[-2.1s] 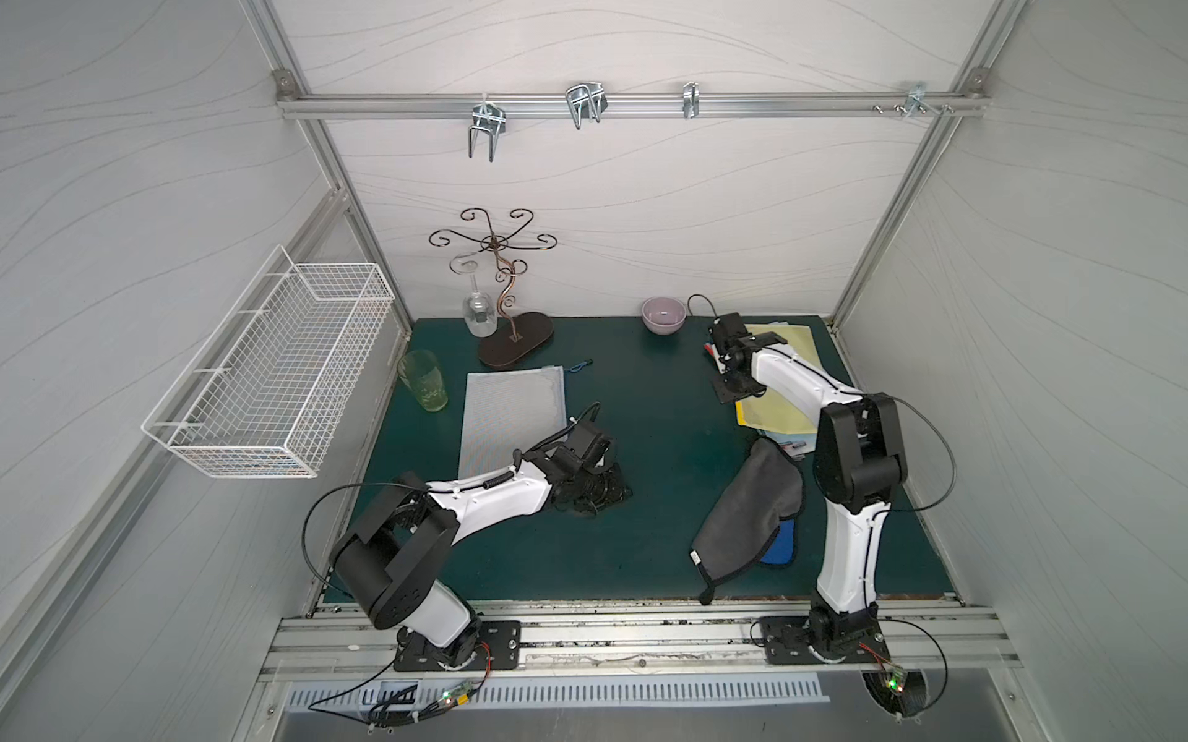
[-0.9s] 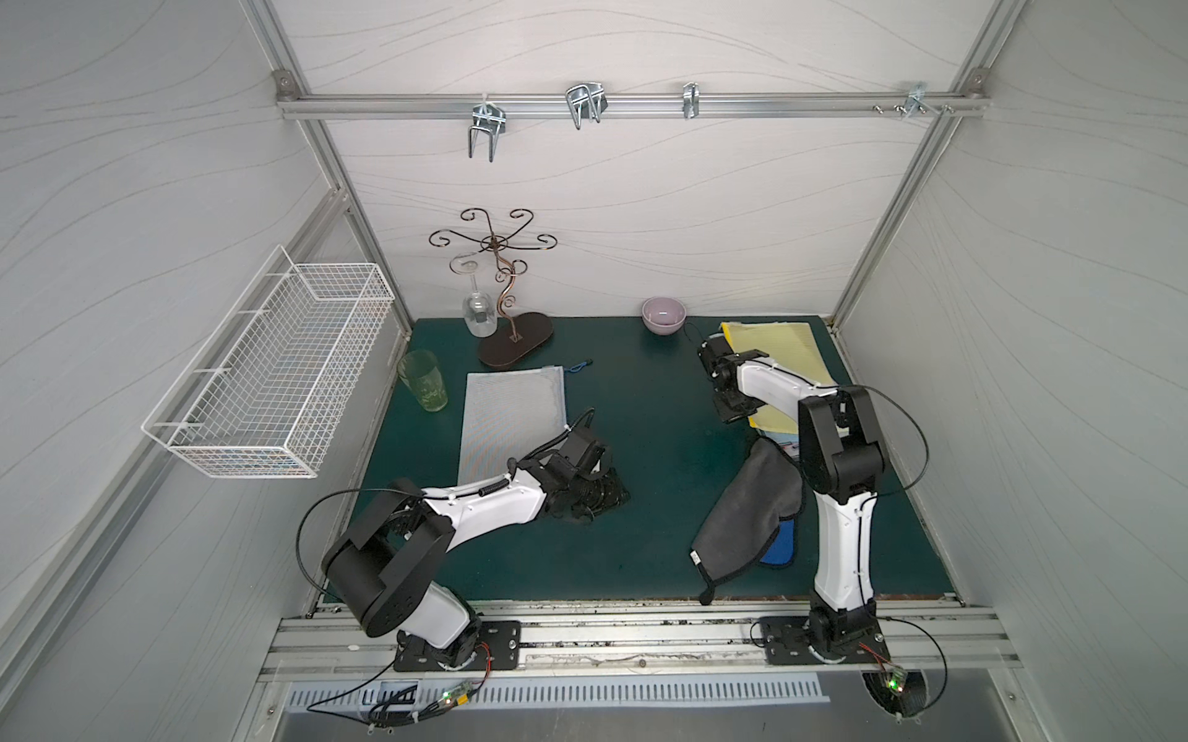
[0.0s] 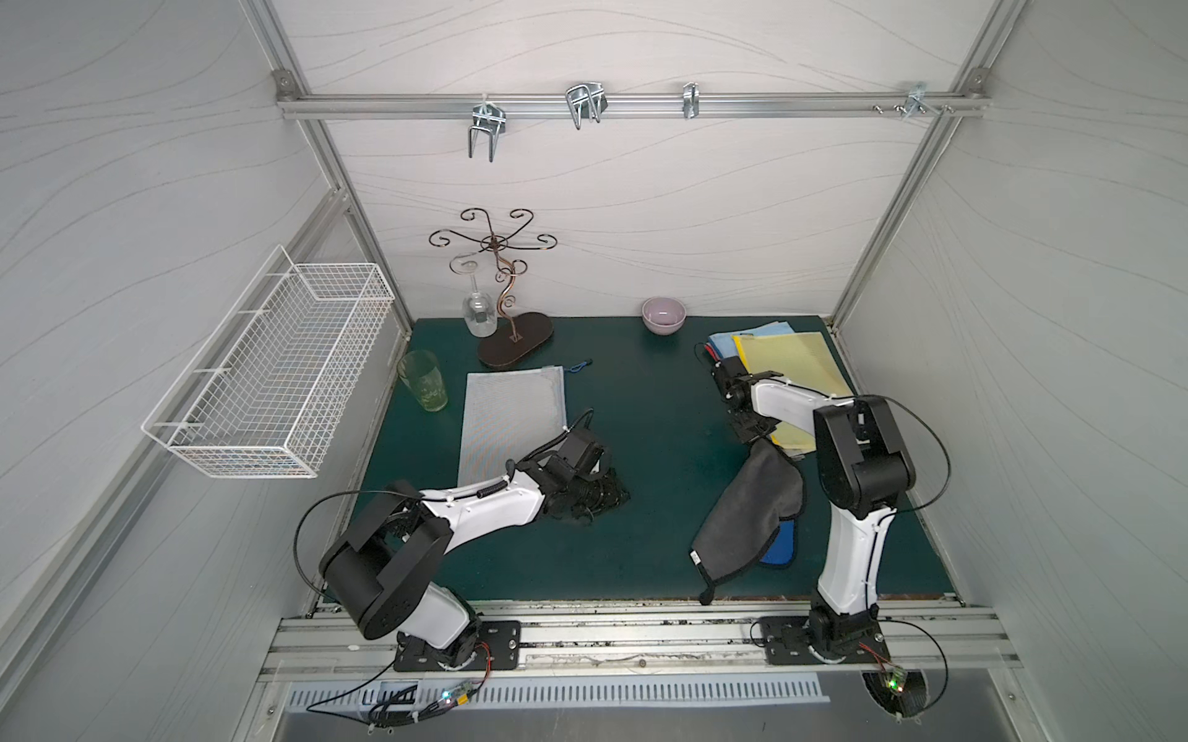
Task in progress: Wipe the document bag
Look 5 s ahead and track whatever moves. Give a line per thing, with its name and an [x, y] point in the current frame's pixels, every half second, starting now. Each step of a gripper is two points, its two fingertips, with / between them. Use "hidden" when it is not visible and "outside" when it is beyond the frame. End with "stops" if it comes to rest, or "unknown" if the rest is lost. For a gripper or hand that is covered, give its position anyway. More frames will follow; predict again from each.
translucent white document bag: [512, 425] [512, 425] [512, 425] [512, 425] [512, 425] [512, 425] [515, 428] [519, 433] [524, 438] [555, 450] [605, 466]
robot's left gripper: [617, 501]/[629, 496] [617, 501]/[629, 496] [617, 501]/[629, 496] [617, 501]/[629, 496] [616, 501]/[629, 496] [586, 486]/[614, 476] [542, 490]/[573, 486] [552, 476]/[578, 475] [576, 472]/[577, 472] [635, 505]/[635, 505] [672, 511]/[673, 511]
robot's right gripper: [766, 427]/[767, 427] [761, 415]/[762, 415] [761, 419]/[762, 419] [762, 417]/[763, 416] [750, 426]/[783, 405] [728, 376]/[774, 370] [678, 432]/[718, 427] [675, 437]/[714, 433] [676, 434]/[715, 430] [685, 442]/[725, 439] [725, 479]/[774, 487]

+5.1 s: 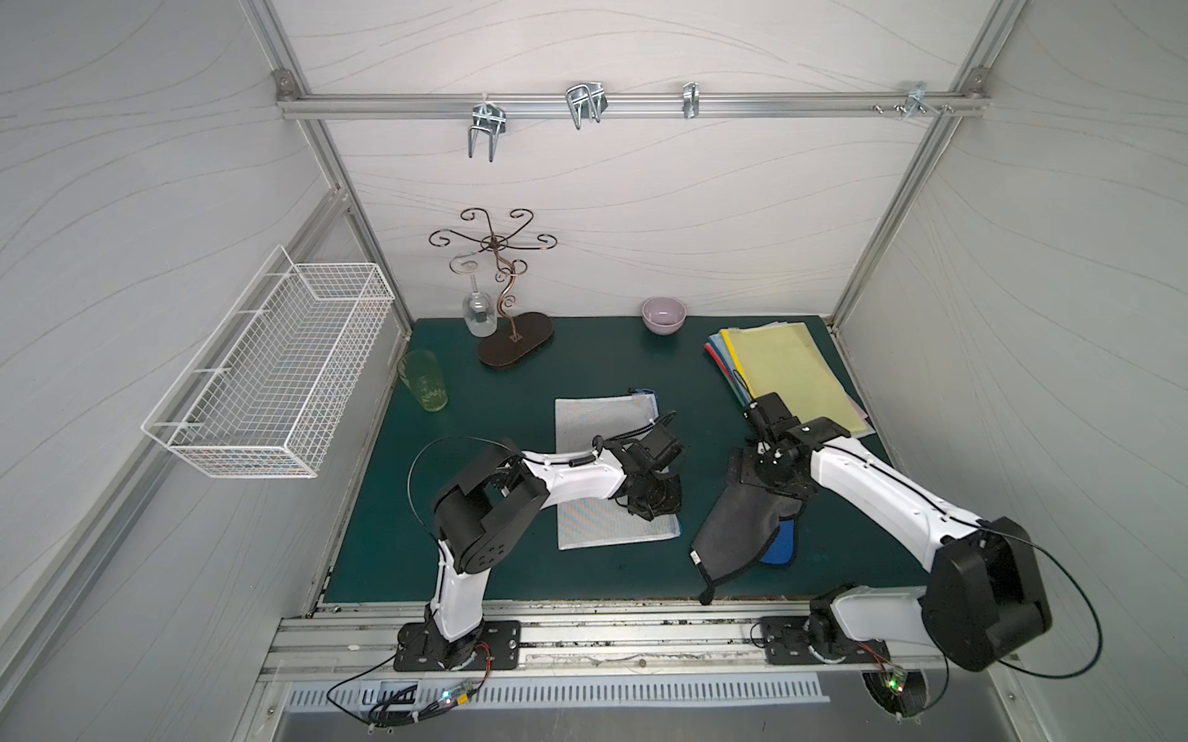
grey and blue cloth: [748, 518] [737, 518] [693, 492] [634, 457] [601, 443] [617, 433] [628, 458] [666, 505] [719, 520] [731, 527] [731, 529]
robot's left gripper: [670, 512]/[680, 510] [652, 504]/[672, 500] [594, 524]/[607, 519] [583, 529]/[594, 524] [581, 531]/[590, 527] [582, 531]/[590, 527] [582, 531]/[590, 527] [581, 531]/[589, 527] [609, 498]/[632, 494] [650, 500]/[680, 504] [658, 507]/[674, 511]
robot's right gripper: [733, 477]/[781, 488] [743, 500]/[775, 515] [705, 469]/[707, 469] [602, 481]/[604, 481] [582, 417]/[584, 417] [635, 465]/[636, 465] [582, 449]/[583, 449] [676, 483]/[678, 483] [729, 514]/[735, 515] [719, 503]/[763, 517] [719, 496]/[761, 513]

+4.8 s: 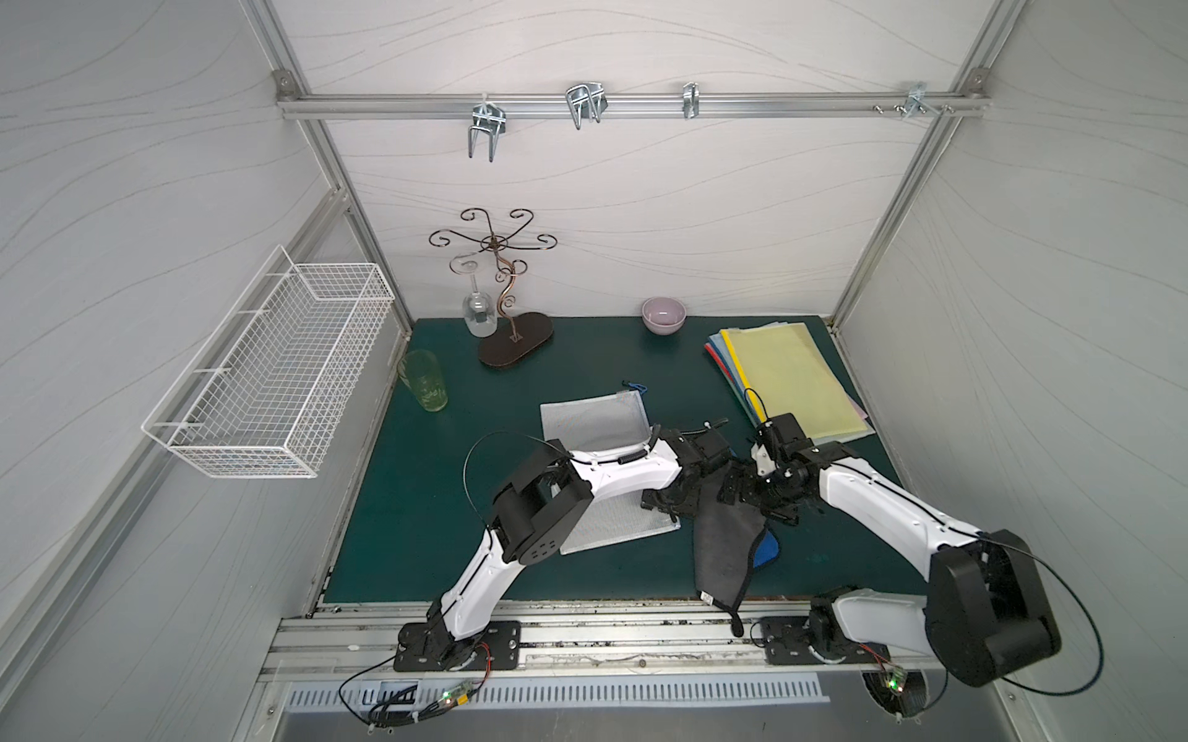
translucent white document bag: [607, 469] [610, 469] [638, 461] [667, 416] [640, 464] stops
grey and blue cloth: [731, 529] [731, 529] [731, 529] [731, 528] [730, 525] [714, 529] [641, 510] [620, 461] [620, 484] [623, 480] [650, 483]
robot's left gripper: [655, 505]/[682, 511] [665, 510]/[666, 510] [710, 456]/[710, 456] [636, 455]/[636, 455] [598, 522]/[598, 522] stops
robot's right gripper: [718, 499]/[761, 515] [724, 488]/[764, 506] [719, 495]/[759, 513] [717, 500]/[755, 517] [709, 505]/[749, 519] [713, 513]/[715, 513] [628, 491]/[630, 491] [612, 407]/[613, 407] [666, 509]/[668, 509] [618, 423]/[619, 424] [675, 506]/[677, 506]

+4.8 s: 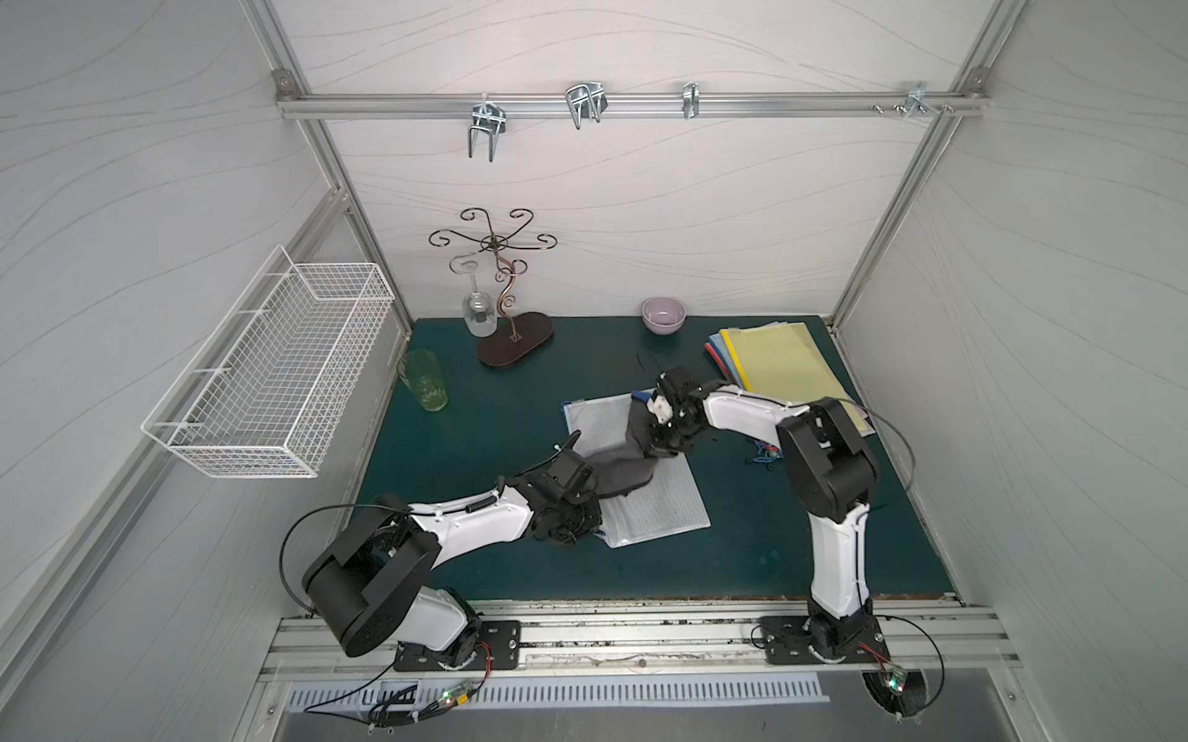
translucent white document bag: [637, 466] [633, 466] [616, 451] [620, 453] [620, 453] [620, 453] [620, 453] [620, 453] [621, 451] [626, 448] [639, 438]
grey and blue cloth: [624, 462] [689, 514] [724, 540] [726, 541] [730, 537] stops
robot's left gripper: [598, 527]/[598, 527] [597, 526]/[597, 526] [582, 505]/[582, 505] [607, 482]/[626, 477] [704, 526]/[714, 526] [726, 560]/[739, 559] [716, 535]/[734, 534] [652, 502]/[667, 498] [636, 501]/[652, 496] [641, 497]/[655, 491] [629, 493]/[645, 487]
robot's right gripper: [645, 456]/[646, 456] [713, 507]/[714, 508] [730, 513]/[761, 529] [729, 508]/[773, 530] [732, 502]/[776, 525] [751, 474]/[793, 502] [721, 467]/[747, 480] [679, 463]/[701, 469] [670, 473]/[696, 477] [662, 481]/[672, 485] [687, 468]/[688, 468]

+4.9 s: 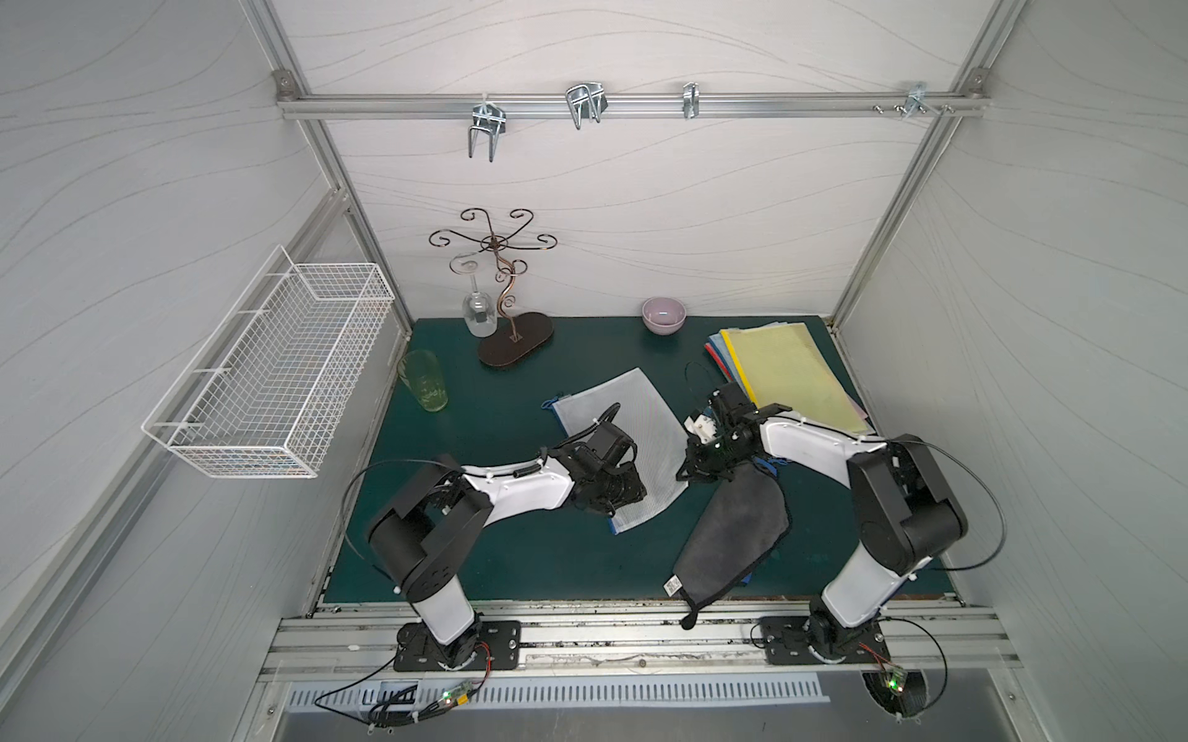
translucent white document bag: [629, 445] [701, 394] [762, 359] [775, 377] stops
robot's left gripper: [630, 498]/[646, 492] [623, 482]/[640, 477] [620, 488]/[637, 483] [621, 497]/[638, 492] [621, 494]/[638, 490] [607, 484]/[630, 479] [522, 440]/[568, 428] [443, 442]/[492, 426] [434, 447]/[479, 431] [441, 437]/[485, 424] [446, 435]/[490, 424]
robot's right gripper: [678, 477]/[678, 477] [785, 412]/[786, 413] [811, 390]/[812, 390] [823, 411]/[824, 411] [809, 413]/[849, 415] [803, 393]/[852, 399] [750, 399]/[797, 408] [741, 406]/[786, 410] [767, 405]/[809, 416] [786, 415]/[828, 431] [747, 424]/[788, 425]

